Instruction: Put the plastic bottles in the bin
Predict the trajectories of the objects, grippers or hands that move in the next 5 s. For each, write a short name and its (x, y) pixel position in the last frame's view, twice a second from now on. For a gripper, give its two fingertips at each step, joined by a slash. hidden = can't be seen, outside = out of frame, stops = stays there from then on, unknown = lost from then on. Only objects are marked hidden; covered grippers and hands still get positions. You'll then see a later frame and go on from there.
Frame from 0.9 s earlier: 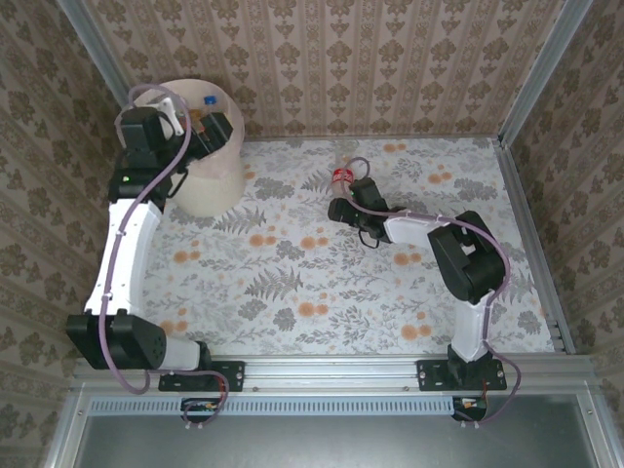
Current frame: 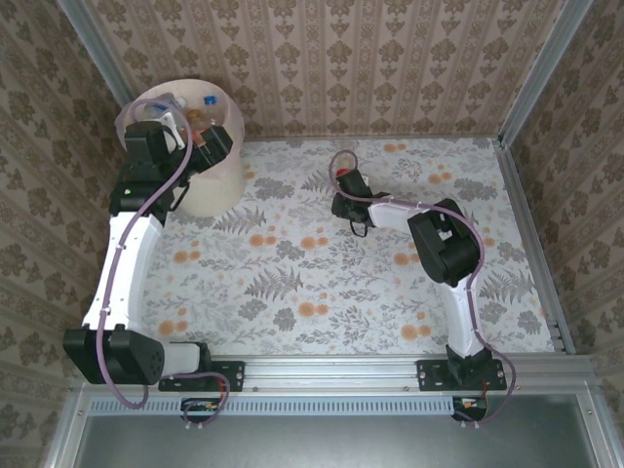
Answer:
clear cola bottle with red label: (342, 175) (350, 181) (357, 187) (347, 188) (340, 189) (331, 186) (310, 184) (293, 180) (263, 158) (229, 137) (194, 117)
robot's left gripper: (197, 153)/(225, 136) (223, 159)/(249, 146) (274, 172)/(297, 162) (317, 188)/(339, 179) (335, 180)/(352, 173) (329, 176)/(340, 170) (306, 172)/(320, 167) (284, 162)/(301, 159) (252, 134)/(272, 132) (186, 91)/(212, 88) (145, 76)/(166, 69)
robot's right gripper: (339, 205)/(348, 208) (352, 218)/(361, 219) (357, 227)/(366, 227) (347, 227)/(356, 226) (341, 229)/(349, 227) (331, 232)/(357, 224) (360, 216)/(393, 214) (366, 218)/(399, 218) (365, 220)/(398, 221) stops

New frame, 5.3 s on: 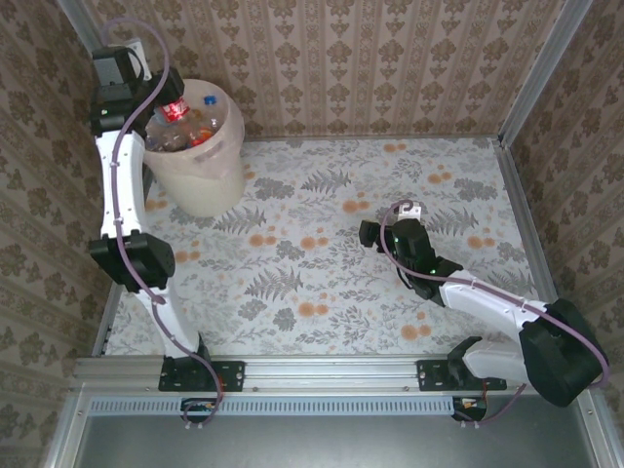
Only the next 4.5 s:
clear cola bottle with red label: (173, 104) (175, 115) (177, 126) (175, 130) (171, 128) stops
clear bottle with blue label: (159, 114) hidden hidden hidden hidden (139, 103) stops
robot's left gripper: (155, 84)/(174, 78) (159, 97)/(192, 90) (173, 82)/(203, 74) (194, 101)/(212, 95) (191, 110)/(213, 101) (123, 124)/(164, 109) (119, 224)/(151, 197) (138, 248)/(169, 227) (167, 228)/(202, 219) (183, 228)/(217, 224)
robot's right gripper: (368, 222)/(402, 225) (369, 221)/(402, 225) (368, 222)/(401, 226) (368, 224)/(402, 227) (368, 224)/(402, 227) (380, 218)/(414, 223) (437, 214)/(472, 226) (437, 226)/(472, 233) (422, 220)/(455, 222) (422, 217)/(455, 219)

